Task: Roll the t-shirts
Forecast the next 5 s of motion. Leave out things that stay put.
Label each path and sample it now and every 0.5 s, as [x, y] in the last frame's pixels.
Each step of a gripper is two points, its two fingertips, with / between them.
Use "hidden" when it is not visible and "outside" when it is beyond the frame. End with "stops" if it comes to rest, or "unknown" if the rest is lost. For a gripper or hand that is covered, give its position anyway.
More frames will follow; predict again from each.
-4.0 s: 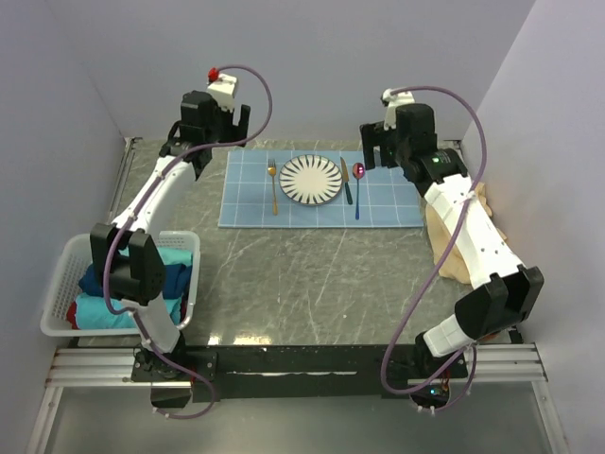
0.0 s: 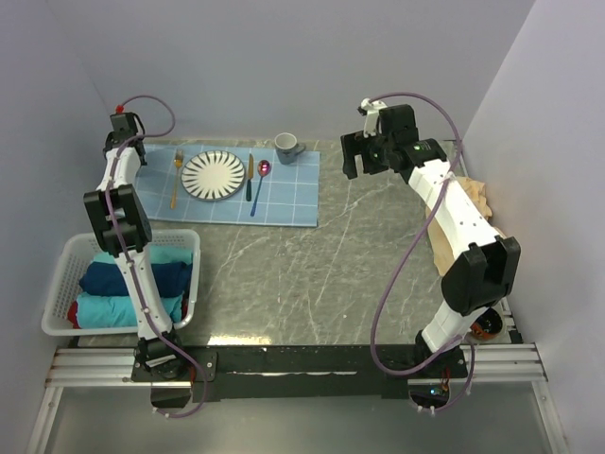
pale yellow t-shirt: [461, 228] [461, 228] [461, 228] [461, 228] [463, 228] [463, 227] [370, 181] [342, 209] [340, 221] stops
robot's left gripper: [128, 166]/[128, 166] [122, 167]/[122, 167] [100, 168]/[122, 167] [152, 120]/[176, 122] [157, 126]/[182, 127] [169, 126]/[193, 128] [195, 127]/[217, 131] [207, 140]/[227, 145] [248, 179]/[263, 186] [282, 208]/[292, 218] [275, 213]/[285, 223]
robot's right gripper: [345, 169]/[373, 161] [344, 171]/[373, 163] [352, 169]/[381, 162] [421, 230]/[450, 220] [439, 237]/[466, 227] [453, 228]/[453, 228] [375, 142]/[375, 142] [415, 218]/[437, 215] [388, 193]/[404, 189] [386, 172]/[401, 169] [379, 177]/[392, 176]

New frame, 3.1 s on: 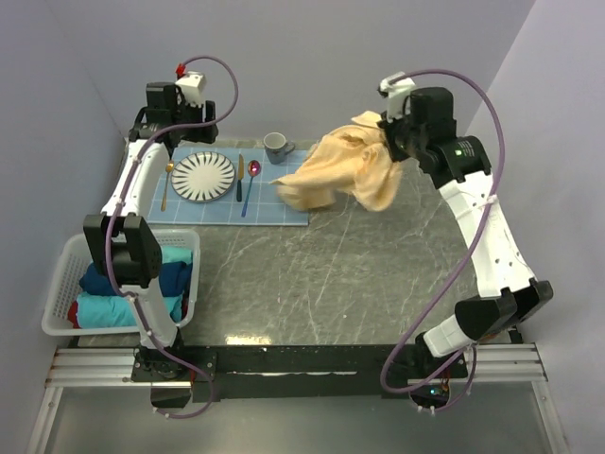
pale yellow t-shirt: [348, 170] [340, 221] stops
robot's left gripper: [196, 127]/[218, 132] [216, 151]/[236, 157] [271, 183]/[283, 192] [277, 209]/[288, 219] [274, 215]/[285, 225] [274, 217]/[284, 227] [274, 217]/[284, 227] [274, 217]/[285, 228] [273, 217]/[284, 228] [268, 214]/[280, 225] [260, 200]/[272, 211]
robot's right gripper: [389, 142]/[389, 142] [407, 210]/[428, 205] [388, 193]/[403, 190] [383, 168]/[397, 165] [379, 180]/[392, 180] [380, 179]/[393, 180] [384, 174]/[395, 175] [387, 172]/[395, 173] stops

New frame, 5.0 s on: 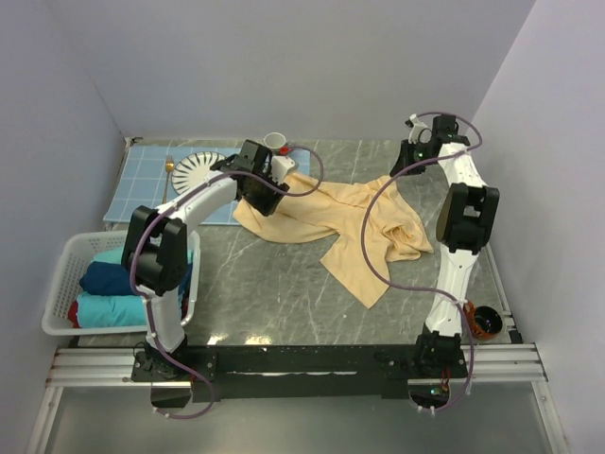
pale yellow t-shirt: [340, 221] [342, 217] [341, 223] [344, 228] [352, 245] [363, 249] [365, 249] [363, 235] [353, 196] [334, 224] [316, 252]
robot's left gripper: [260, 200]/[273, 212] [245, 165]/[260, 171] [241, 221]/[258, 227] [243, 247]/[255, 255] [236, 233]/[255, 254] [271, 195]/[292, 209] [285, 210]/[300, 223] [292, 220]/[292, 220] [252, 189]/[252, 189] [234, 220]/[251, 242] [237, 214]/[254, 222]
robot's right gripper: [391, 174]/[391, 174] [410, 156]/[410, 156] [409, 182]/[409, 182] [412, 171]/[412, 171] [446, 182]/[446, 182] [434, 173]/[434, 173] [432, 171]/[432, 171] [431, 158]/[431, 158] [456, 108]/[456, 108] [447, 201]/[447, 201] [438, 211]/[438, 211]

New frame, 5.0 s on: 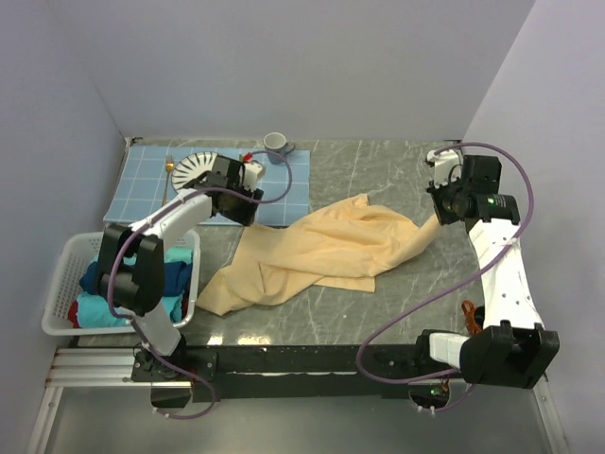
pale yellow t-shirt: [316, 253] [316, 253] [316, 253] [316, 253] [325, 217] [334, 178] [331, 181] [323, 200] [314, 215] [307, 215] [337, 139]
robot's left gripper: [236, 213]/[252, 221] [241, 216]/[254, 222] [247, 222]/[256, 226] [256, 221]/[256, 221] [215, 150]/[215, 150] [161, 107]/[161, 107] [101, 50]/[101, 50] [53, 43]/[53, 43] [87, 45]/[87, 45] [195, 93]/[195, 93] [170, 51]/[170, 51]
robot's right gripper: [438, 211]/[438, 211] [434, 208]/[434, 208] [433, 205]/[433, 205] [432, 205]/[432, 205] [464, 148]/[464, 148] [549, 74]/[549, 74] outside outside [592, 103]/[592, 103] [494, 123]/[494, 123] [547, 80]/[547, 80]

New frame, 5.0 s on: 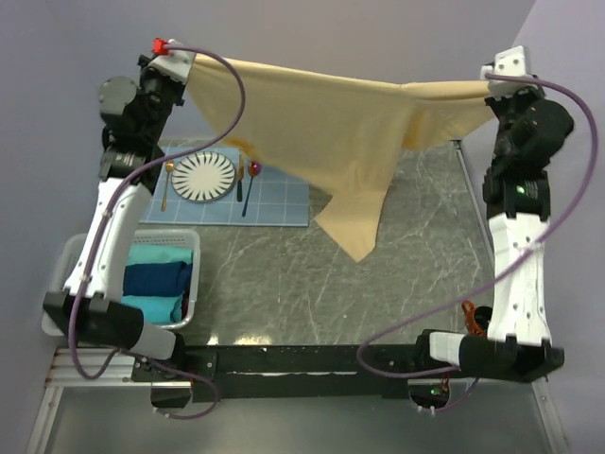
pale yellow t-shirt: [338, 135] [320, 194] [302, 252] [301, 270] [312, 261] [321, 253] [321, 253] [321, 254] [320, 258] [320, 262] [319, 266]
robot's left gripper: [175, 53]/[175, 53] [49, 49]/[49, 49] [115, 43]/[115, 43] [229, 148]/[229, 148] [245, 134]/[245, 134] [244, 121]/[244, 121] [243, 136]/[243, 136] [239, 136]/[239, 136] [229, 141]/[229, 141] [232, 148]/[232, 148] [236, 150]/[236, 150]
robot's right gripper: [540, 81]/[540, 81] outside outside [458, 212]/[458, 212] [452, 203]/[452, 203] [451, 177]/[451, 177] [452, 185]/[452, 185] [450, 191]/[450, 191] [430, 204]/[430, 204] [439, 207]/[439, 207] [448, 212]/[448, 212]

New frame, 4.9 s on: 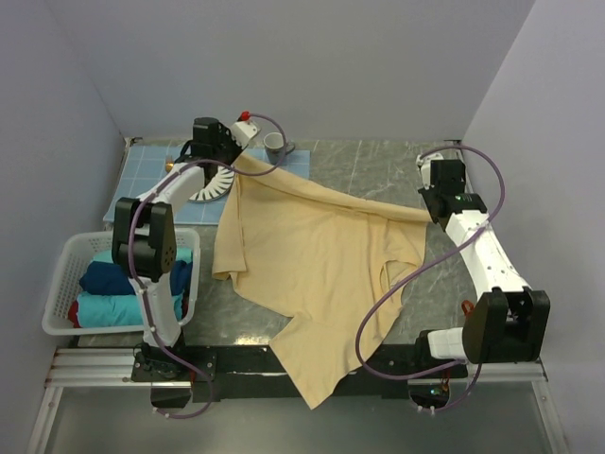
robot's left gripper: [236, 149]/[236, 149] [229, 165]/[229, 165] [226, 192]/[226, 192] [224, 196]/[224, 196] [206, 153]/[221, 164] [216, 154]/[231, 159] [215, 158]/[230, 163] [214, 156]/[230, 161] [233, 170]/[248, 175] [235, 173]/[247, 176] [244, 175]/[244, 175]
robot's right gripper: [448, 212]/[448, 212] [448, 228]/[448, 228] [439, 254]/[439, 254] [431, 257]/[431, 257] [425, 225]/[443, 219] [425, 216]/[440, 216] [420, 228]/[431, 228] [427, 228]/[427, 228] [435, 227]/[435, 227] stops

